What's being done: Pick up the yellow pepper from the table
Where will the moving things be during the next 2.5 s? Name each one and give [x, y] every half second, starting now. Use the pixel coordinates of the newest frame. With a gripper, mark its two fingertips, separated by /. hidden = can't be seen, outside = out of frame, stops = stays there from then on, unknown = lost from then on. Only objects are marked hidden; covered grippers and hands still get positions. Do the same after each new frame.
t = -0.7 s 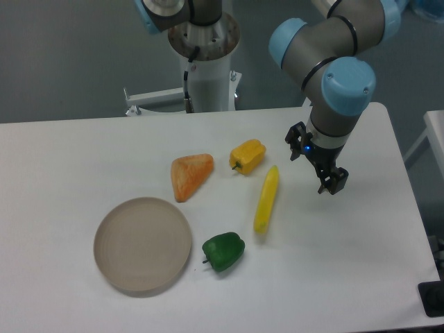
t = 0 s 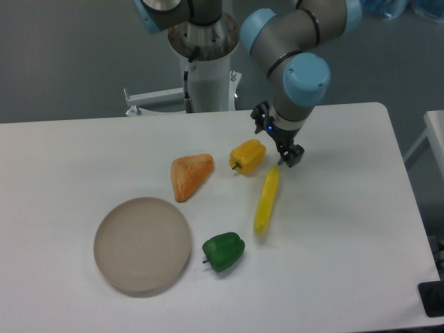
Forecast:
yellow bell pepper: [248, 157] [248, 157] [248, 157] [250, 157] [255, 156] [281, 164]
gripper: [281, 161]/[260, 132] [268, 159]/[247, 133] [262, 164]/[241, 138] [258, 166]/[238, 141] [261, 162]/[254, 154] [288, 167]/[281, 160]

